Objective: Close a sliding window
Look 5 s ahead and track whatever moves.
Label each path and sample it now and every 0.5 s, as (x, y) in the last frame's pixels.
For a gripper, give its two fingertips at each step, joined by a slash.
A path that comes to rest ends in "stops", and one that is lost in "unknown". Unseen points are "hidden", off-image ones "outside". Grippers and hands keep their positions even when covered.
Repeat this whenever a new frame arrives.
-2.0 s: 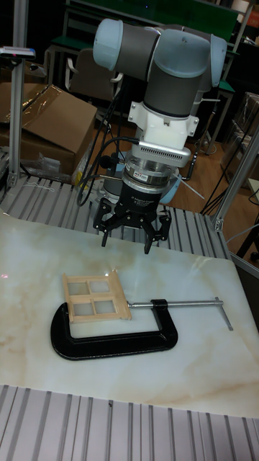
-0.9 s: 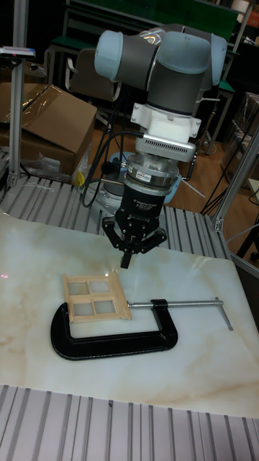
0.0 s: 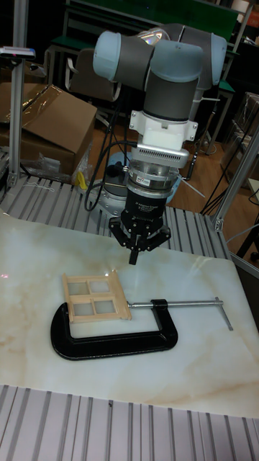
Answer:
black two-finger gripper: (131, 264)/(134, 264) (130, 265)/(133, 266) (129, 269)/(132, 269) (127, 268)/(130, 268) (125, 267)/(128, 268) (123, 267)/(126, 268) (118, 263)/(121, 264) (113, 258)/(117, 258) (105, 268)/(109, 269) (96, 282)/(99, 282) (92, 288)/(95, 288)

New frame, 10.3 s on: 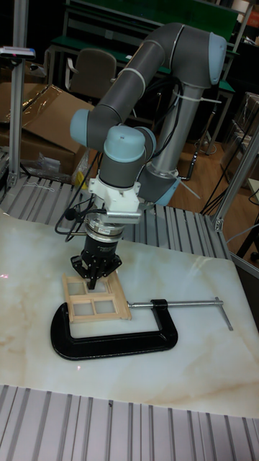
wood-framed sliding window pane: (96, 287) (94, 287) (91, 287) (89, 287) (86, 288) (83, 288) (81, 288) stops
black two-finger gripper: (90, 289)/(93, 289) (88, 289)/(91, 289) (85, 289)/(88, 289) (82, 289)/(85, 289) (80, 289)/(83, 289) (77, 289)/(80, 289) (74, 289)/(78, 289) (73, 289)/(76, 289) (73, 289)/(76, 288) (77, 288)/(80, 288) (82, 288)/(85, 288)

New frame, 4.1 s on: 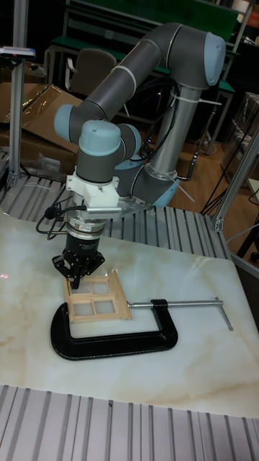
black two-finger gripper: (73, 289)/(76, 288) (78, 288)/(81, 288) (83, 288)/(86, 288) (87, 287)/(90, 287) (94, 290)/(97, 290) (96, 291)/(99, 291) (96, 291)/(100, 291) (96, 291)/(99, 291) (94, 291)/(97, 291) stops

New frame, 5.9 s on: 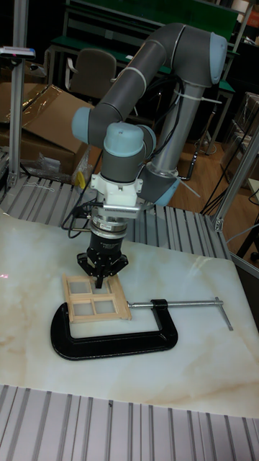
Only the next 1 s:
black two-finger gripper: (97, 288)/(100, 288) (97, 283)/(100, 283) (90, 276)/(93, 277)

